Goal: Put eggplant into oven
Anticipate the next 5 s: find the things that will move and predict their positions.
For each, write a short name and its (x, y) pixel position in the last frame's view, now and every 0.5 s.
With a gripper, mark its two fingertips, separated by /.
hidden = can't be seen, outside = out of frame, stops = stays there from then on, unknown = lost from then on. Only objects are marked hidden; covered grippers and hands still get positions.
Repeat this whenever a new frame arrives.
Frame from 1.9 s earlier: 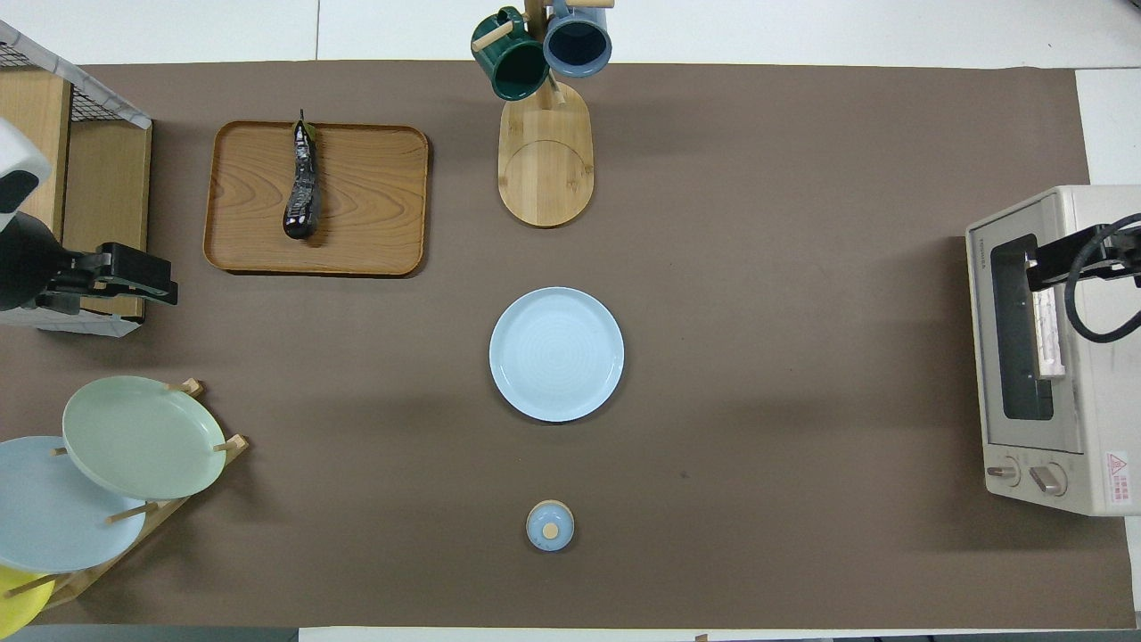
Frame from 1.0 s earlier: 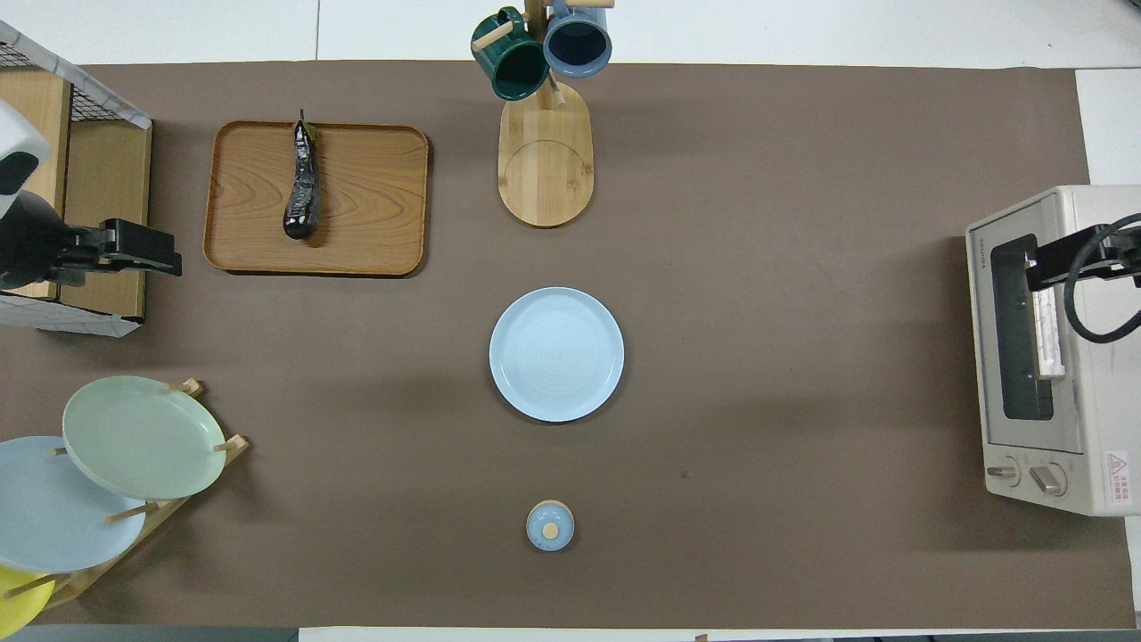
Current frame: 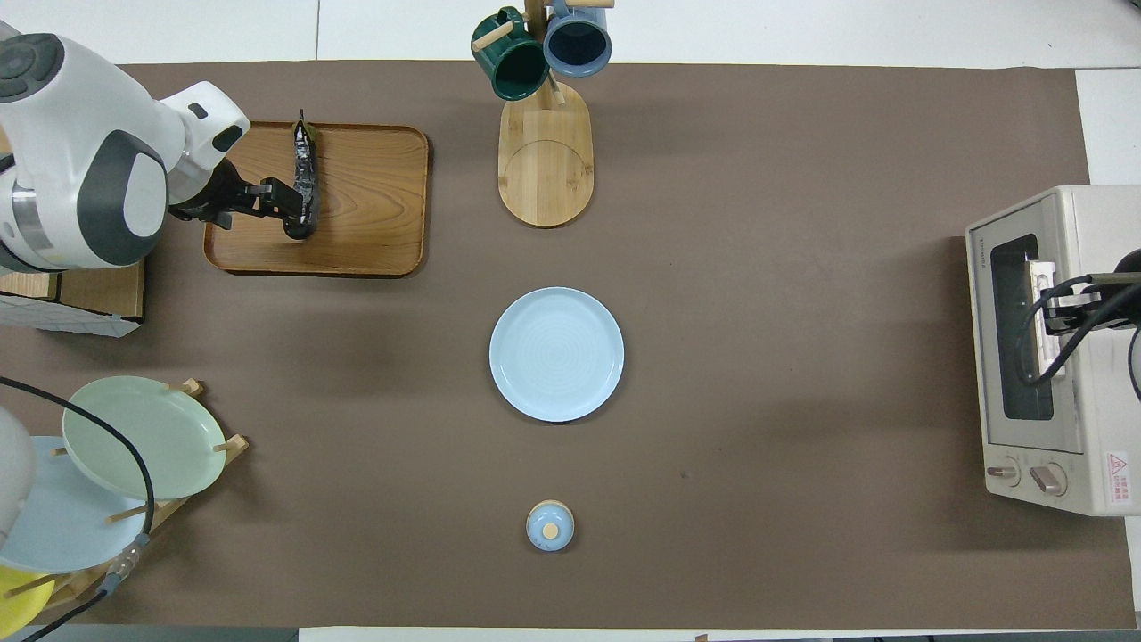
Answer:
dark purple eggplant: (301, 180) (301, 180) (301, 180) (302, 179) (277, 177) (423, 265) (543, 329) (552, 338) (554, 341) (554, 341) hidden
oven door with glass window: (1025, 325) (1025, 325) (1019, 325) (972, 328) (937, 332) (928, 333) stops
robot's left gripper: (291, 217)/(226, 219) (324, 208)/(264, 208) (335, 226)/(276, 221) (317, 224)/(285, 221) (288, 226)/(257, 228) (437, 307)/(404, 311) (571, 382)/(540, 381) (571, 377)/(542, 377) (555, 359)/(489, 356) (336, 258)/(264, 261) (214, 247)/(136, 251)
robot's right gripper: (1053, 324)/(1052, 324) (1060, 334)/(1059, 334) (1041, 338)/(1040, 338) (949, 340)/(948, 340) (880, 338)/(880, 338) (858, 340)/(858, 340) (826, 335)/(825, 335) (784, 333)/(783, 333) (783, 330)/(766, 328) (636, 313)/(618, 312) (500, 324)/(465, 322)

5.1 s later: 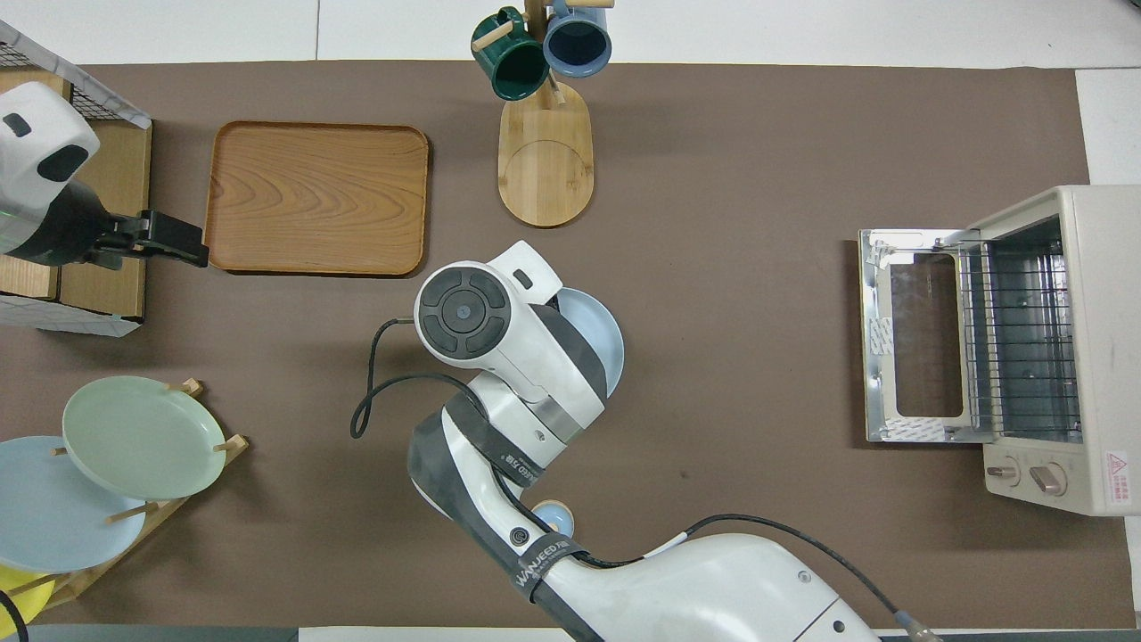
dark purple eggplant: hidden (554, 341) (554, 341) (568, 356) (647, 335) hidden hidden hidden hidden hidden (1027, 328)
light blue plate: (556, 353) (556, 353) (556, 353) (564, 367) (641, 344) hidden hidden (1022, 323) (1025, 329) hidden (1020, 335)
robot's left gripper: (196, 254)/(115, 258) (167, 300)/(78, 302) (176, 304)/(86, 302) (177, 298)/(85, 295) (172, 296)/(81, 294) (170, 294)/(79, 296) stops
robot's right gripper: (508, 325)/(473, 323) (516, 349)/(482, 349) (509, 364)/(476, 366) (500, 370)/(496, 370) (564, 350)/(562, 350) (746, 312)/(744, 313) (932, 333)/(930, 334) (973, 336)/(971, 336) (985, 347)/(965, 353) (959, 335)/(936, 342) (843, 328)/(843, 328)

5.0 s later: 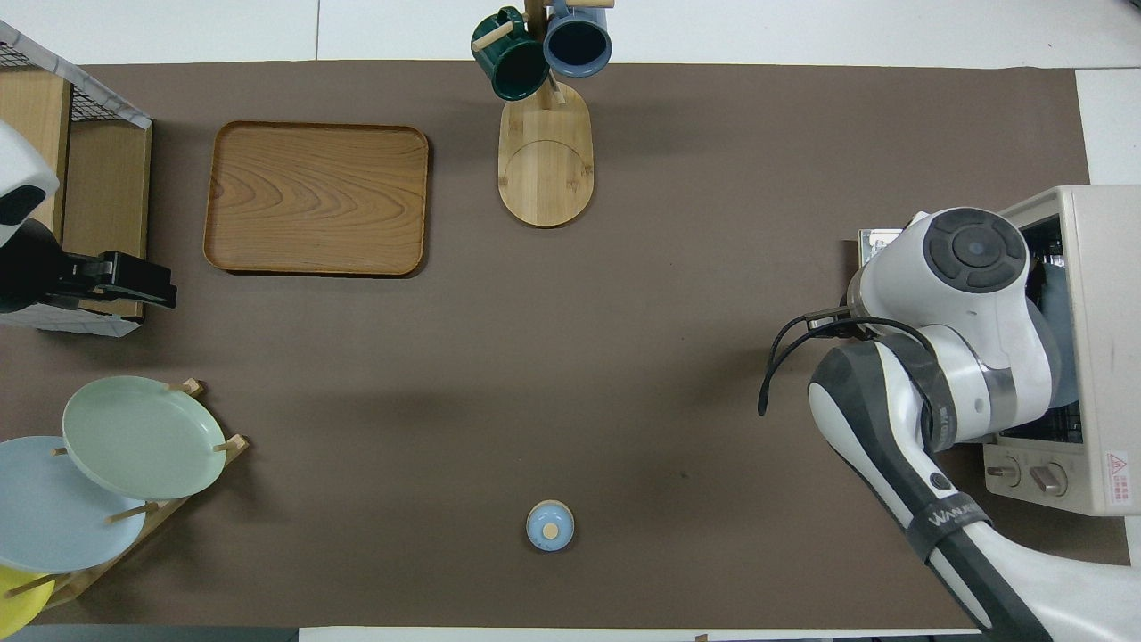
light blue plate: (1020, 335) (1020, 335) (1020, 335) (1030, 334) hidden (1073, 333) stops
oven door with glass window: (924, 335) (924, 335) (924, 335) (930, 334) hidden (1025, 325) stops
robot's right gripper: (842, 328)/(841, 328) (837, 339)/(837, 339) (853, 341)/(853, 341) (871, 326)/(871, 326) (1005, 308)/(1004, 308) (1070, 310)/(1054, 314) (1107, 310)/(1053, 319) (1136, 310)/(1037, 318) (1138, 312)/(1038, 321) (1139, 302)/(1039, 311) outside/(1052, 305)

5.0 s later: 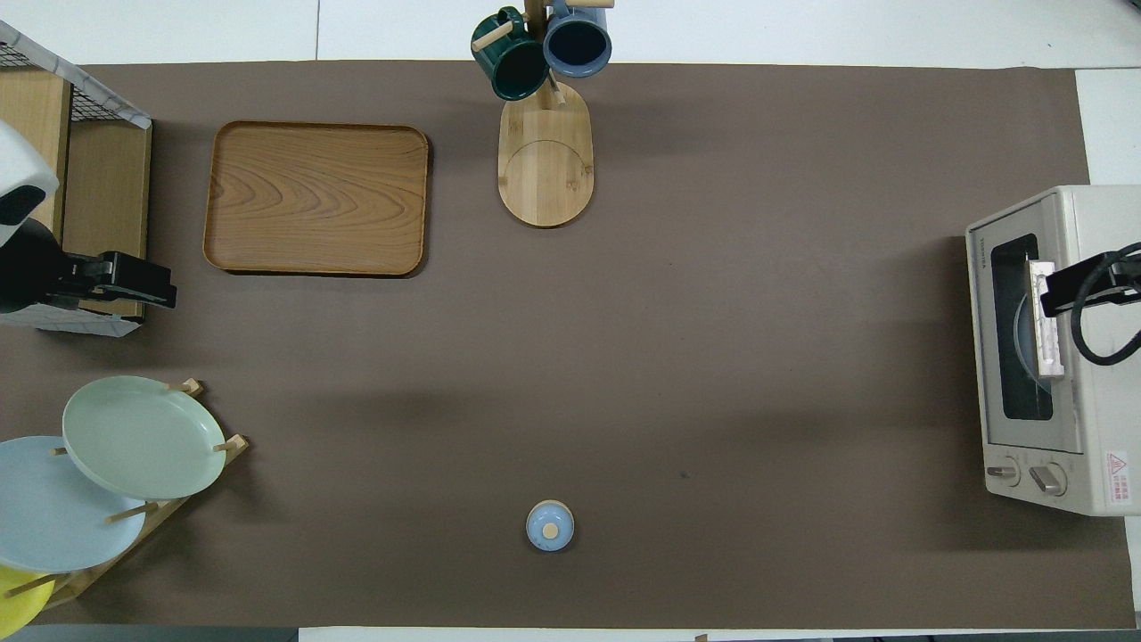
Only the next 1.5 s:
robot's right gripper: outside/(1052, 304) outside/(1059, 299) outside/(1054, 279) outside/(1045, 278)

